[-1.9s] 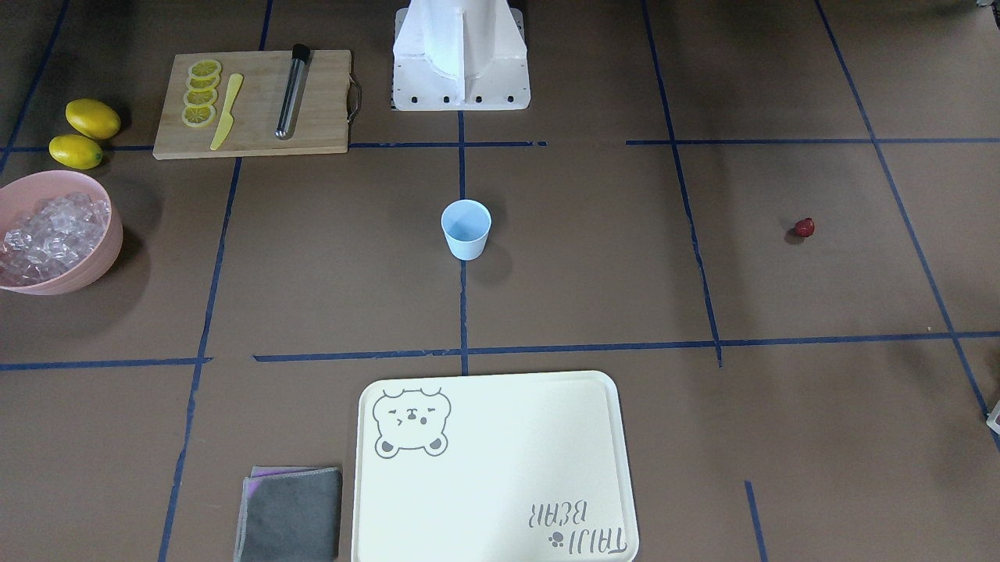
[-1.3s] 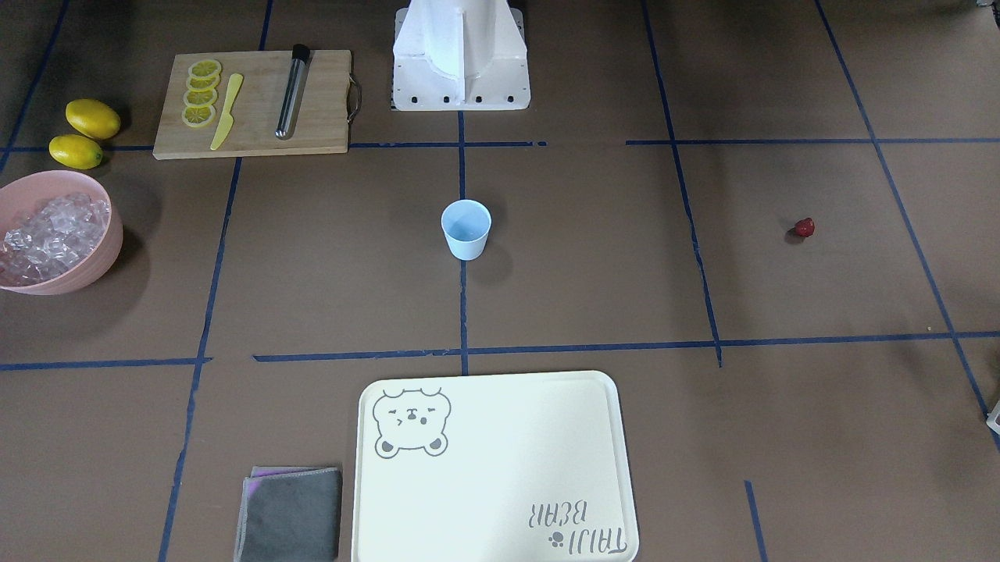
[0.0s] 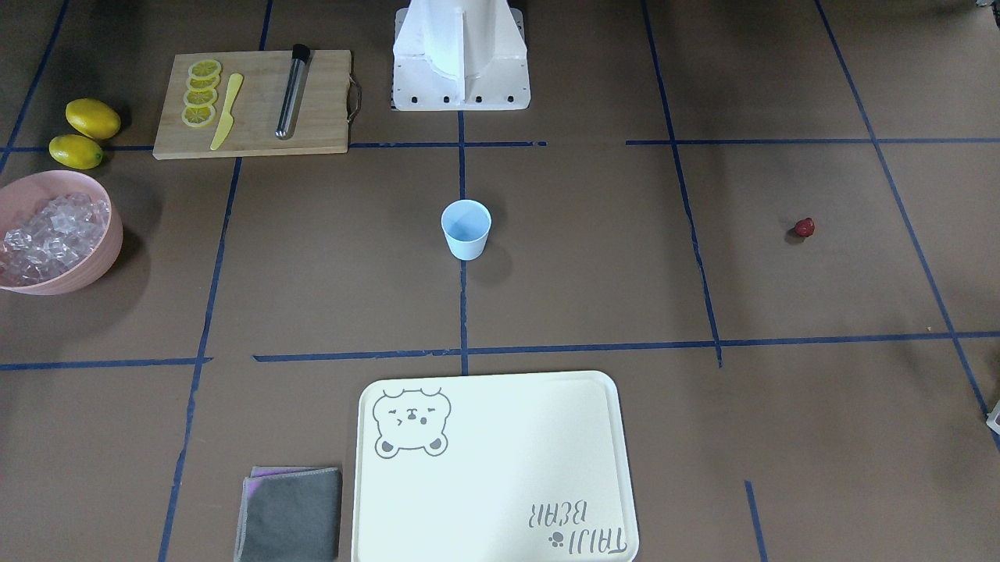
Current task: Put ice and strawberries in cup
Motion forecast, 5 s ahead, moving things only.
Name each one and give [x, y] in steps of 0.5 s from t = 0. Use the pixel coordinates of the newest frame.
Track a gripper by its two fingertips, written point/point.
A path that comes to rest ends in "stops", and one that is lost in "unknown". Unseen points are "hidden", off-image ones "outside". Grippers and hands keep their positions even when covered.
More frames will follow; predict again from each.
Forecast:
left gripper: outside outside [20, 208]/[0, 209] [26, 212]/[1, 214] [33, 218]/[2, 220] [40, 223]/[3, 226] [41, 228]/[3, 231] [39, 232]/[2, 235] [37, 236]/[2, 239] [32, 240]/[5, 243] [27, 239]/[7, 244]

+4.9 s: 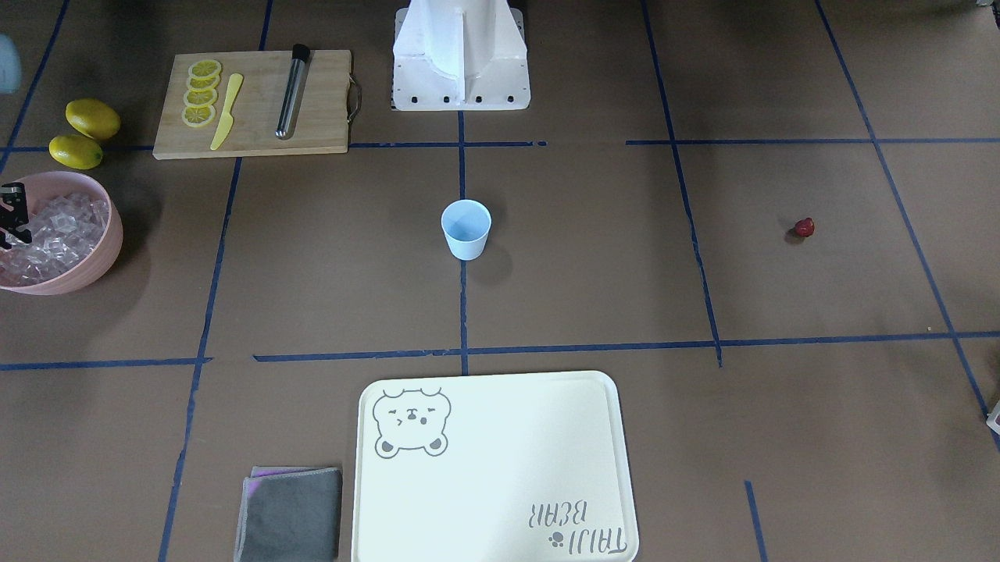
clear ice cube: [17, 240] [12, 229] [135, 216] [264, 206] [356, 207] [449, 207] [473, 210] [471, 217] [467, 230] [464, 239] [464, 239]
left gripper: [28, 242]/[8, 247] [24, 232]/[4, 237] [146, 219]/[127, 223] [273, 208]/[256, 212] [365, 209]/[349, 212] [457, 210]/[441, 212] [482, 212]/[458, 214] [481, 214]/[448, 216] [481, 215]/[443, 216] [435, 215]/[392, 215] [311, 214]/[266, 210]

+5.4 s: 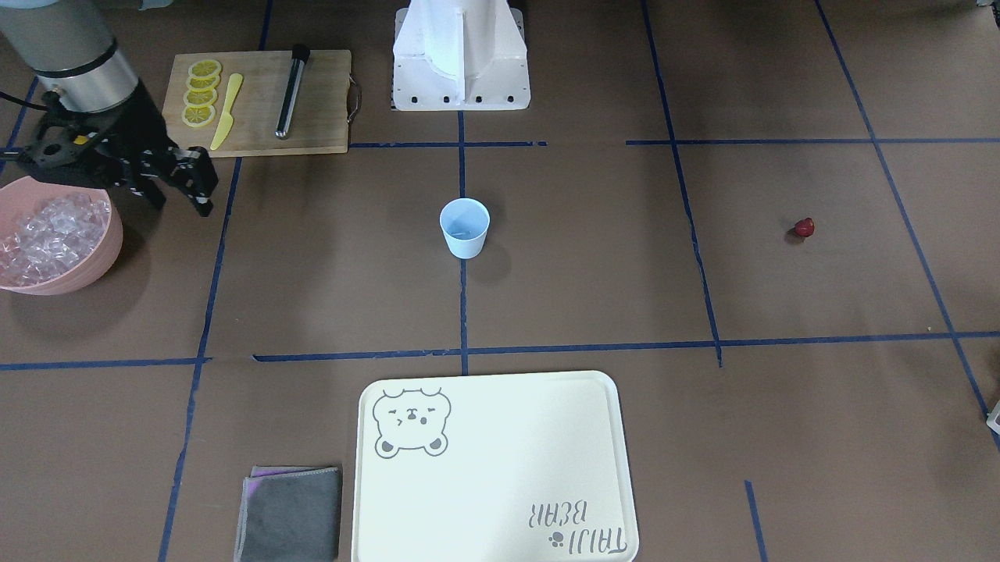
left gripper: [206, 214]/[159, 206] [159, 218]/[111, 213] [113, 223]/[62, 220] [87, 227]/[36, 225] [82, 230]/[33, 227] [81, 233]/[35, 229] [79, 234]/[38, 231] [78, 234]/[41, 231] stops

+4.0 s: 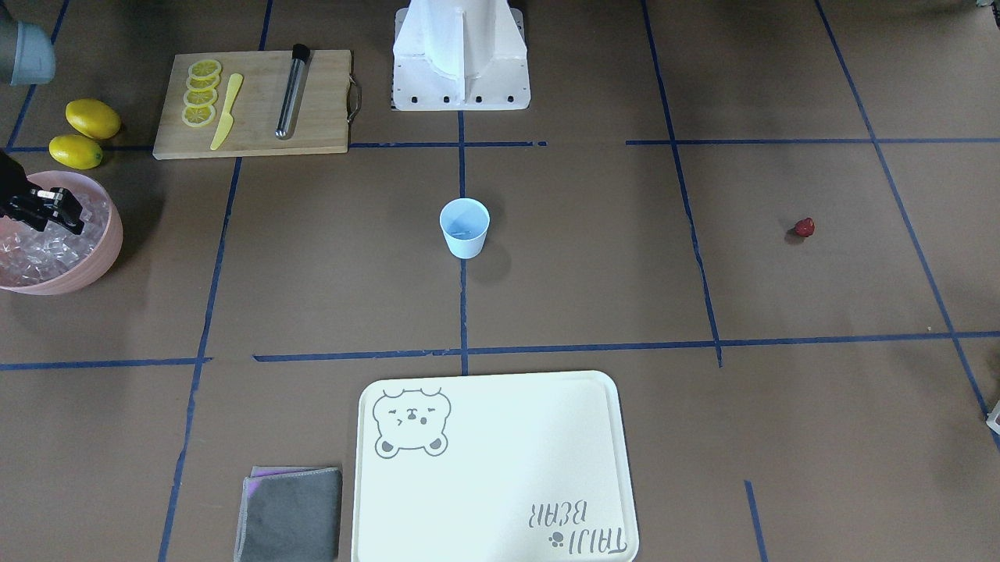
clear ice cube: [64, 231] [64, 230] [63, 228] [63, 226] [116, 217] [173, 207] [261, 199] [388, 193] [455, 202] [460, 224] [463, 235]
left gripper: [80, 233]/[41, 229] [78, 231]/[43, 228] [77, 230]/[46, 226] [75, 228]/[48, 225] [128, 217]/[104, 217] [185, 206]/[162, 208] [273, 198]/[252, 200] [400, 193]/[380, 195] [467, 196]/[445, 197] [474, 207]/[445, 206] [477, 210]/[436, 206]

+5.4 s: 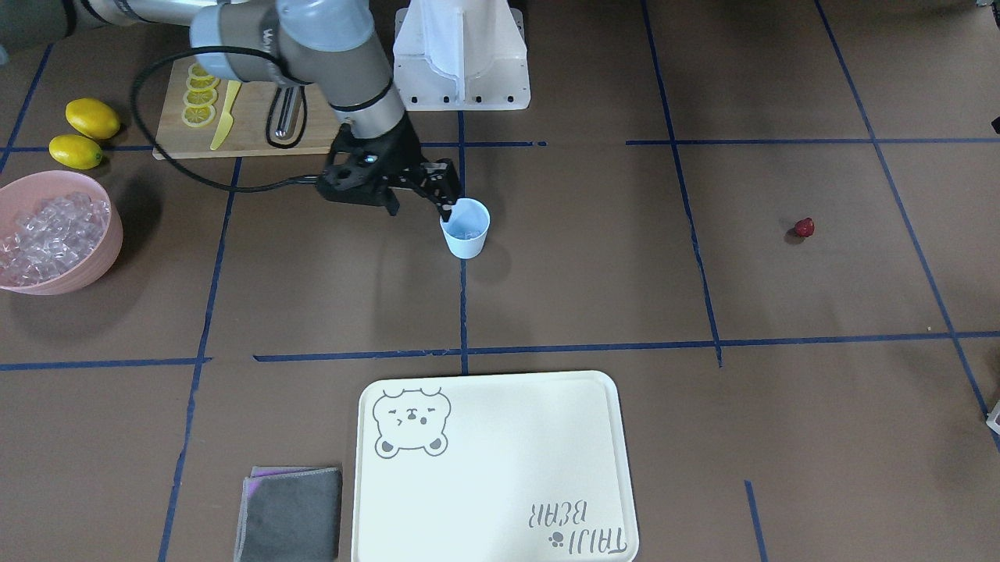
left gripper: [447, 219]/[394, 214] [313, 225]/[254, 224] [178, 232]/[114, 234] [73, 238]/[5, 243] [70, 242]/[5, 246] [66, 246]/[6, 249] [72, 245]/[13, 249] [76, 245]/[22, 250] [78, 247]/[29, 252] [75, 249]/[34, 252] [71, 249]/[38, 252]

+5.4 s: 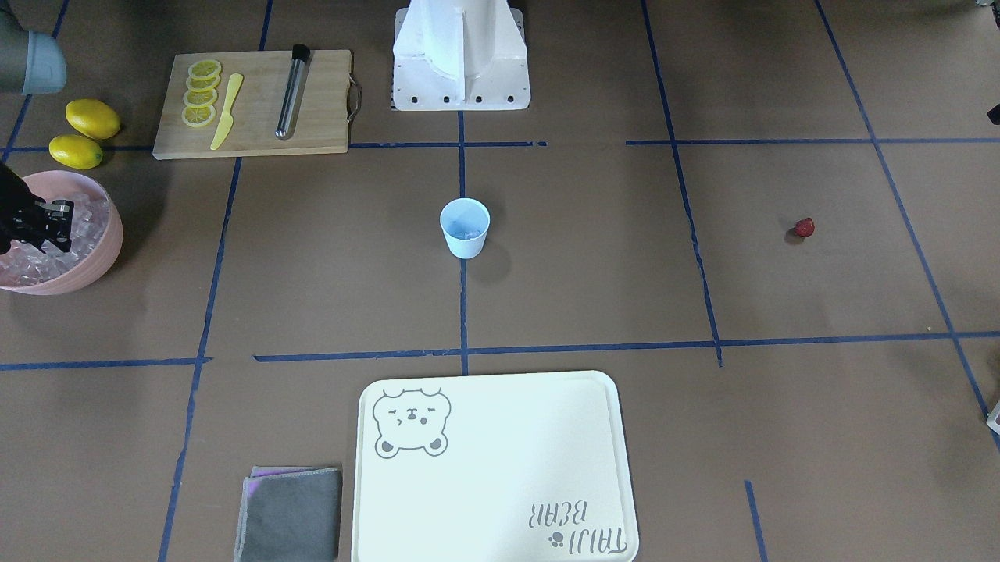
clear ice cube: [55, 250] [116, 234] [193, 220] [290, 216] [393, 214] [467, 217] [467, 233] stops
left gripper: [67, 250]/[42, 251] [129, 234]/[106, 236] [206, 220]/[183, 222] [303, 217]/[278, 218] [406, 217]/[379, 216] [477, 218]/[441, 215] [454, 221]/[392, 215] [378, 223]/[314, 219] [303, 226]/[236, 224] [257, 227]/[190, 226] [259, 226]/[194, 225]
right gripper: outside outside outside outside outside [968, 127]/[991, 131] [907, 155]/[959, 160] [859, 185]/[907, 188] [811, 215]/[856, 215] [781, 234]/[823, 233] [781, 234]/[822, 233]

